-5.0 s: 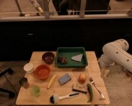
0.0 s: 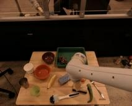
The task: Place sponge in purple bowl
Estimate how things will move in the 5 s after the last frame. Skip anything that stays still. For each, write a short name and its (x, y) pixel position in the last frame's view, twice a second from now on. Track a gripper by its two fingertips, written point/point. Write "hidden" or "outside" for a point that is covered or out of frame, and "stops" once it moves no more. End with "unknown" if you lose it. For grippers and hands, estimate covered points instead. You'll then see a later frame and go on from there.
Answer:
robot's right gripper: (78, 90)/(71, 74) (74, 90)/(67, 75) (70, 89)/(63, 75) (67, 84)/(64, 78) (63, 78)/(62, 77) (65, 82)/(61, 76) (70, 87)/(61, 74) (70, 86)/(61, 74) (70, 86)/(61, 73) (69, 85)/(61, 73) (69, 86)/(62, 75)

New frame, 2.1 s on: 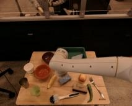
blue sponge: (65, 79) (65, 79) (65, 79) (65, 79) (65, 79) (65, 79) (65, 79) (63, 78) (62, 76) (61, 75) (60, 73)
robot's right gripper: (62, 78)/(61, 77) (66, 83)/(62, 75) (70, 86)/(61, 74) (70, 86)/(61, 74) (69, 86)/(61, 73) (69, 85)/(61, 74) (69, 86)/(61, 75) (67, 83)/(62, 75) (65, 80)/(63, 77) (65, 79)/(64, 78) (64, 77)/(63, 75)

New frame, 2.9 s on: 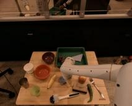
blue sponge: (65, 79) (64, 78) (63, 77) (62, 75) (60, 74) (59, 72) (58, 71) (57, 69) (56, 68) (55, 66) (54, 65)
robot's right gripper: (69, 86)/(62, 75) (67, 82)/(62, 74) (66, 82)/(63, 78) (65, 79)/(64, 77) (64, 77)/(63, 76) (63, 75)/(62, 74) (61, 73)/(61, 71) (60, 70)/(59, 69) (58, 68)/(58, 67) (57, 66)/(56, 65) (55, 65)/(55, 64)

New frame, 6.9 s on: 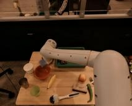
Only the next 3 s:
blue sponge: (45, 62) (43, 61) (44, 60) (45, 58) (45, 57) stops
robot's right gripper: (46, 61)/(45, 60) (44, 61)/(43, 60) (46, 59)/(45, 59) (47, 58)/(46, 57) (46, 56)/(45, 55) (46, 56)/(45, 55) (47, 57)/(44, 54)

